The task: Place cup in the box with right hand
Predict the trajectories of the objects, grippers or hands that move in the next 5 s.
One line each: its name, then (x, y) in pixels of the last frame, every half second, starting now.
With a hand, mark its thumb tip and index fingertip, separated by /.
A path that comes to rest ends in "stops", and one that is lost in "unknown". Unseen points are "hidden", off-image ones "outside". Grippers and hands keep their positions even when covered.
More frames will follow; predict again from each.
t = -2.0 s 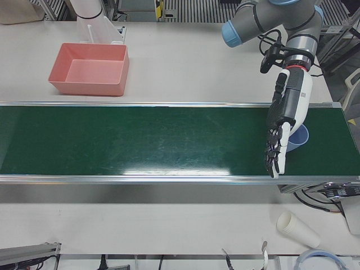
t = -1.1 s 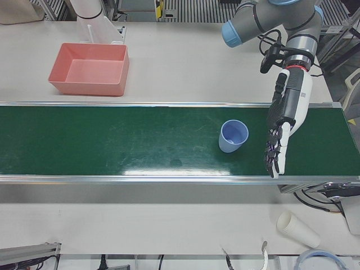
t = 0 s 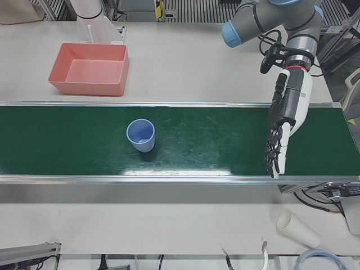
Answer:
blue plastic cup: (141, 136) (97, 135) (53, 135) (17, 135) hidden hidden hidden hidden hidden hidden hidden

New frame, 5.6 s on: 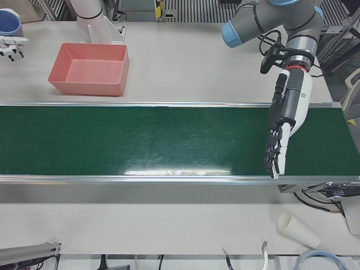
blue plastic cup: (9, 26) (47, 45) (81, 66) (96, 81) stops
left robot hand: (19, 16)/(28, 41) (48, 17)/(51, 47) (60, 16)/(60, 51) (52, 13)/(53, 52) outside outside outside outside outside outside outside

